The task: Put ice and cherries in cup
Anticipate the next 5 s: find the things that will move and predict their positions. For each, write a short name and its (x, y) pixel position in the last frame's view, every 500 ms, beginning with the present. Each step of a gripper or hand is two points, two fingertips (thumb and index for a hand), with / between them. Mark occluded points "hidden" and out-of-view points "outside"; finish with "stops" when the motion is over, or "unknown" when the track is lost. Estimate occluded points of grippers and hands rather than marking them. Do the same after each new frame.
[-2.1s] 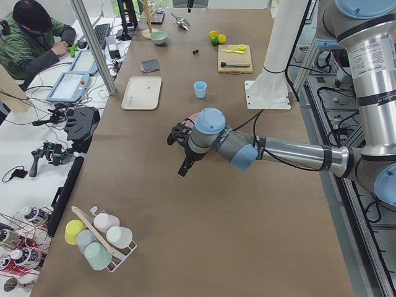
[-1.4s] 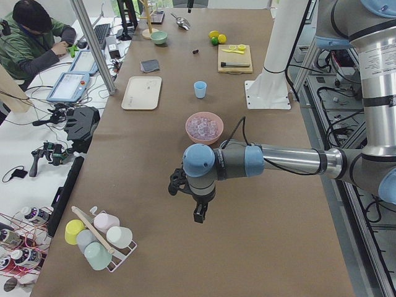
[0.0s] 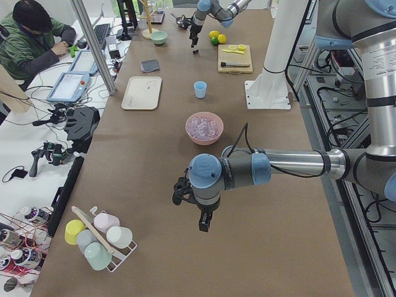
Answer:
dark cherries: (196, 52) (196, 52) (196, 52) (196, 52) (195, 52) (190, 55) (189, 60) (194, 68) (198, 75) hidden hidden
hand on the left: (66, 44)/(68, 46) (66, 44)/(68, 46) (66, 44)/(68, 46) (66, 44)/(68, 46) (66, 44)/(68, 46) (67, 44)/(70, 46) (68, 44)/(72, 46) (70, 46)/(74, 48) (71, 48)/(76, 50) stops
hand on the right: outside outside outside outside outside outside outside outside (55, 48)/(53, 50) (46, 36)/(44, 40) (36, 20)/(35, 24)
robot's right gripper: (193, 47)/(191, 39) (195, 51)/(193, 44) (195, 51)/(194, 47) (195, 51)/(194, 47) (195, 49)/(194, 49) (189, 50)/(189, 49) (188, 58)/(188, 58) (196, 69)/(196, 69) (200, 74)/(200, 74) stops

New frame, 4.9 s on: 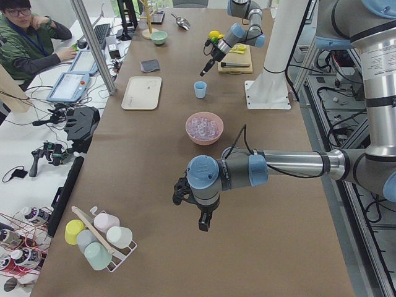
hand on the right: (34, 22)/(33, 27) (41, 13)/(40, 16) (42, 13)/(41, 15) stops
robot's right gripper: (201, 76)/(202, 75) (202, 76)/(204, 72) (196, 64)/(197, 57) (190, 38)/(189, 29) (193, 19)/(195, 11) (200, 8)/(200, 2) (208, 6)/(208, 0) stops

